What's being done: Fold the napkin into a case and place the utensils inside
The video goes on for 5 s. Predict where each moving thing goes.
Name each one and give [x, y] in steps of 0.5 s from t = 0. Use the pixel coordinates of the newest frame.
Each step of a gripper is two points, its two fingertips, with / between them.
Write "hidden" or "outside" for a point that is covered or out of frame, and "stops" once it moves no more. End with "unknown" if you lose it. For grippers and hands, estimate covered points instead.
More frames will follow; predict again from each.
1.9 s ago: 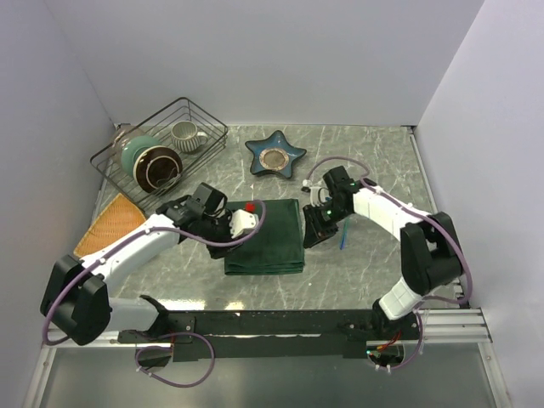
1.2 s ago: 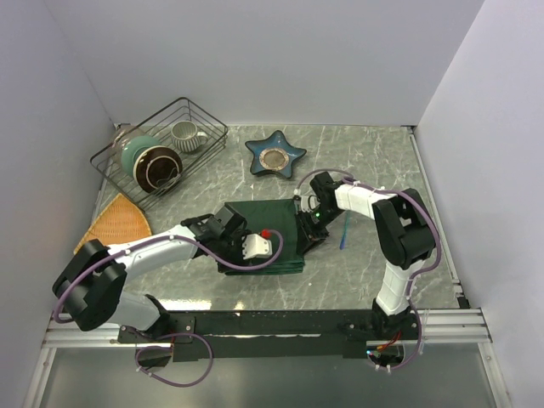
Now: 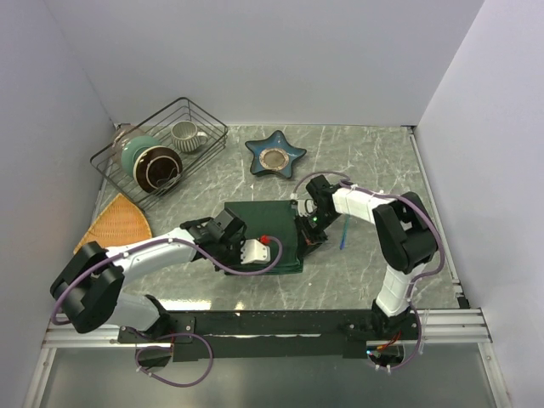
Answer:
robot's left gripper: [233, 260]/[233, 266] [233, 264]/[233, 266] [231, 271]/[231, 273] [232, 217]/[240, 246] [236, 163]/[256, 177] [241, 200]/[253, 194] [245, 201]/[253, 192] [240, 207]/[247, 195] [242, 213]/[247, 203] [243, 254]/[250, 241] [246, 254]/[254, 243]
robot's right gripper: [298, 258]/[298, 258] [299, 259]/[299, 259] [300, 262]/[300, 262] [296, 237]/[312, 230] [276, 149]/[298, 140] [259, 192]/[274, 198] [255, 199]/[268, 209] [265, 198]/[275, 210] [273, 197]/[283, 209] stops

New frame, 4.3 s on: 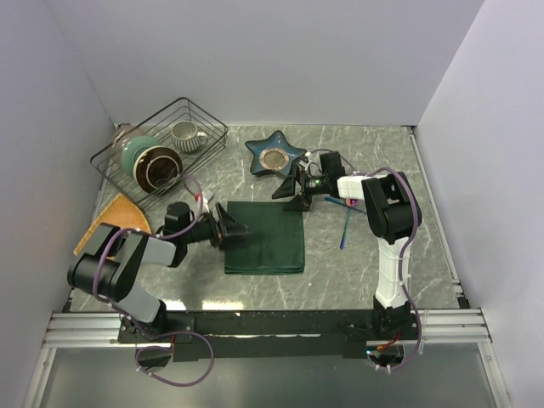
robot's left gripper: [244, 240]/[251, 231] [244, 255]/[251, 243] [247, 203]/[253, 201] [250, 201]/[255, 195] [245, 207]/[250, 201] [244, 203]/[249, 197] [244, 247]/[250, 237] [245, 193]/[253, 193] [239, 195]/[245, 196] [241, 192]/[247, 195] [233, 211]/[238, 214]
robot's right gripper: [273, 197]/[284, 208] [273, 197]/[284, 208] [266, 197]/[278, 205] [263, 197]/[274, 206] [275, 194]/[284, 205] [267, 195]/[277, 205] [263, 215]/[275, 226] [270, 222]/[281, 226] [284, 257]/[287, 252] [285, 272]/[286, 266] [296, 265]/[297, 260]

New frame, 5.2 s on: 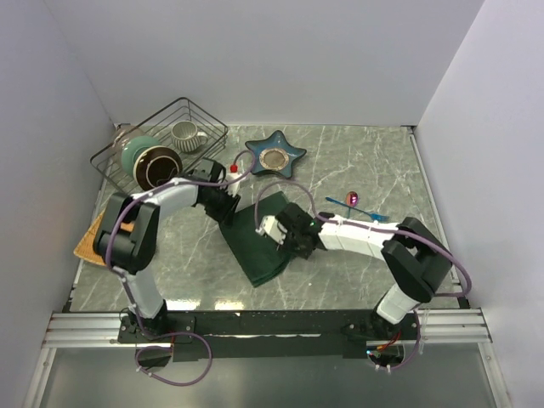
dark green napkin: [263, 238] [264, 234] [265, 231] [271, 235] [282, 247] [280, 248] [267, 251] [264, 248] stops
robot's left gripper: [227, 221]/[232, 224] [221, 233]/[228, 239] [212, 210]/[217, 217] [230, 240]/[231, 247] [253, 253]/[254, 265] [217, 211]/[223, 217] [209, 211]/[214, 214] [219, 210]/[225, 213] [240, 205]/[245, 207] [255, 205]/[258, 207] [256, 209]/[258, 210]
robot's right gripper: [299, 253]/[301, 248] [298, 227]/[303, 215] [314, 230]/[324, 216] [316, 238]/[331, 233] [306, 231]/[324, 229] [302, 226]/[309, 224] [276, 224]/[278, 221] [285, 212]/[290, 206] [298, 231]/[304, 227] [303, 234]/[309, 231] [303, 234]/[308, 231]

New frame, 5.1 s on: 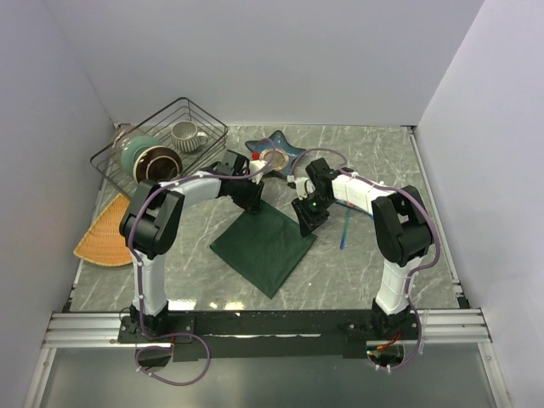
robot's right gripper: [302, 234]/[308, 232] [303, 234]/[308, 231] [300, 230]/[305, 227] [298, 226]/[303, 223] [299, 227]/[304, 225] [296, 223]/[302, 221] [290, 217]/[296, 215] [289, 216]/[295, 215] [288, 215]/[293, 214] [281, 209]/[286, 209] [272, 204]/[277, 205]

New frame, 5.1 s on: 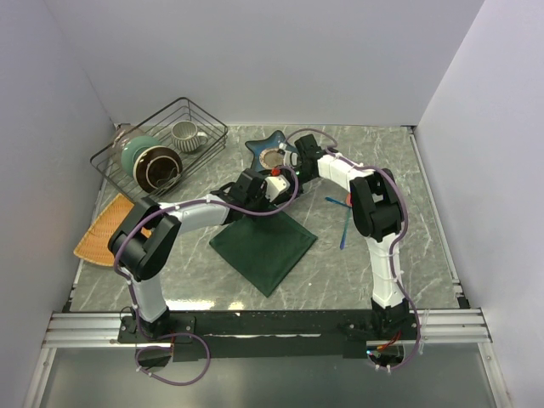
robot's left gripper: [260, 207]/[260, 207] [260, 207]/[260, 207] [253, 201]/[260, 208] [209, 178]/[220, 182] [207, 188]/[218, 192] [218, 200]/[226, 209] [246, 218]/[247, 231] [256, 226]/[255, 238] [259, 226]/[258, 234] [260, 232]/[258, 237] [259, 235]/[259, 236]
robot's right gripper: [270, 203]/[275, 203] [268, 203]/[272, 204] [268, 203]/[268, 203] [265, 212]/[265, 212] [267, 221]/[267, 221] [270, 198]/[270, 198] [271, 202]/[271, 202] stops

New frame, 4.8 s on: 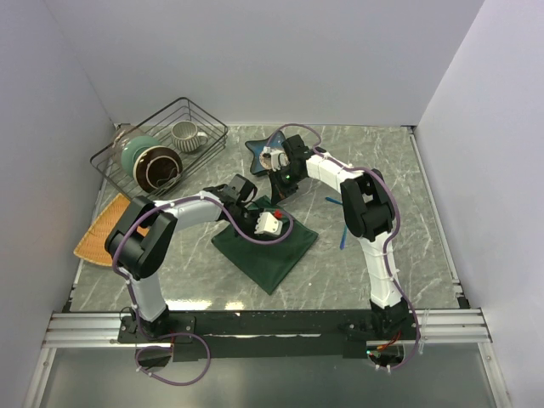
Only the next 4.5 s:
robot's left gripper: [259, 235]/[259, 236] [261, 233]/[261, 233] [262, 231]/[260, 241] [262, 233]/[260, 239] [263, 233]/[263, 233] [265, 241]/[265, 241] [265, 265]/[265, 265] [268, 272]/[268, 272] [268, 279]/[268, 279] [269, 282]/[269, 282]

